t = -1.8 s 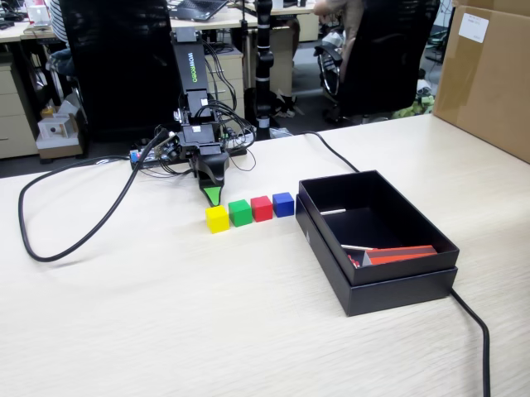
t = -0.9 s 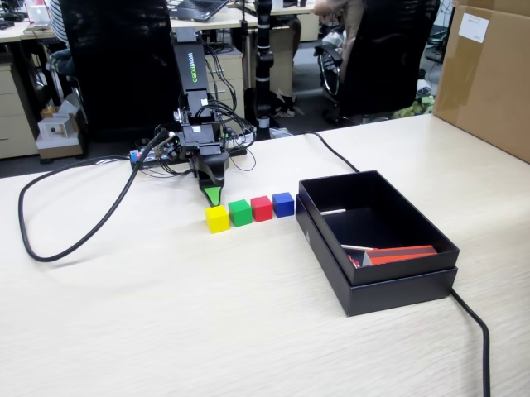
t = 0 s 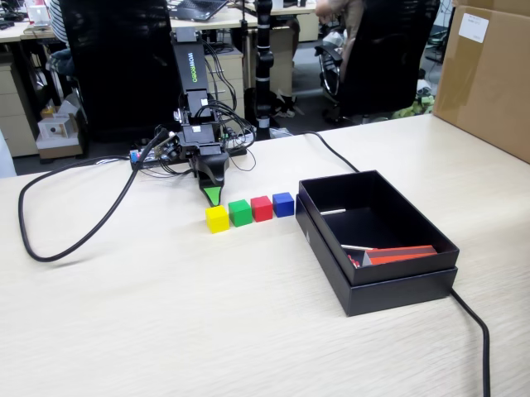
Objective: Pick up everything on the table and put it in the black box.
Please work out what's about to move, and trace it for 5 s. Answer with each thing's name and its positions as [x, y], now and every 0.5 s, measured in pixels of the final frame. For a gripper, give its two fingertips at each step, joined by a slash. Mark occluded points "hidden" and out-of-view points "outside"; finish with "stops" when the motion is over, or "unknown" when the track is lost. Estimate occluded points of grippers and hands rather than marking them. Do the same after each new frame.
yellow cube: [217, 219] [217, 219] [217, 219] [217, 219] [216, 221] [253, 177] [342, 192] [361, 212] [361, 226] stops
robot gripper: [215, 206]/[214, 204] [218, 190]/[214, 205] [215, 212]/[211, 208] [214, 235]/[211, 215] [214, 238]/[213, 219] [256, 191]/[246, 184] [351, 200]/[332, 196] [364, 179]/[336, 184] [291, 156]/[267, 161] [240, 208]/[226, 194] [247, 225]/[233, 207]

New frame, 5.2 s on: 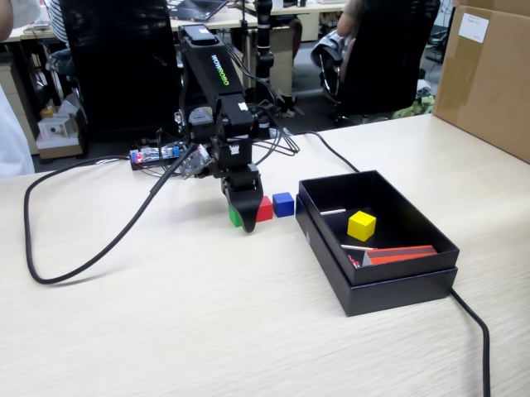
green cube: [240, 213] [234, 213] [312, 162] [326, 197] [340, 232] stops
red cube: [262, 208] [262, 208] [262, 208] [262, 208] [262, 208] [262, 208] [262, 208] [277, 191] [301, 163] [337, 202] [341, 214]
robot gripper: [249, 232]/[236, 212] [236, 226]/[232, 213] [322, 173]/[304, 173] [342, 202]/[317, 196] [362, 231]/[330, 218] [290, 205]/[270, 191] [266, 213]/[250, 194] [284, 205]/[267, 192] [308, 174]/[291, 170] [350, 211]/[328, 202] [348, 212]/[319, 204]

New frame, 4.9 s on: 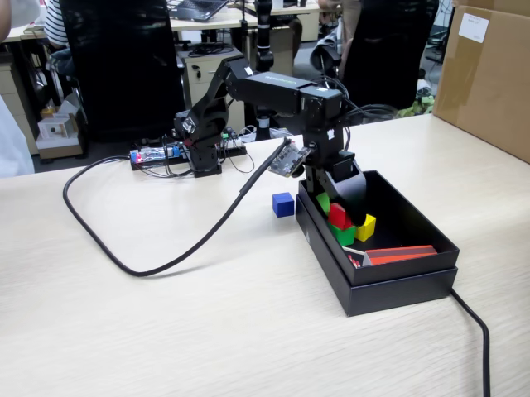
blue cube: [283, 204] [283, 204] [283, 204] [283, 204] [288, 198] [310, 165] [333, 132] [367, 193] [361, 208] stops
robot gripper: [360, 226]/[330, 214] [300, 157]/[277, 161] [289, 195]/[272, 185] [283, 221]/[271, 202] [288, 220]/[280, 201] [309, 185]/[298, 174] [330, 149]/[317, 147] [370, 208]/[353, 202] [367, 220]/[341, 207] [319, 216]/[301, 206] [271, 212]/[262, 206]

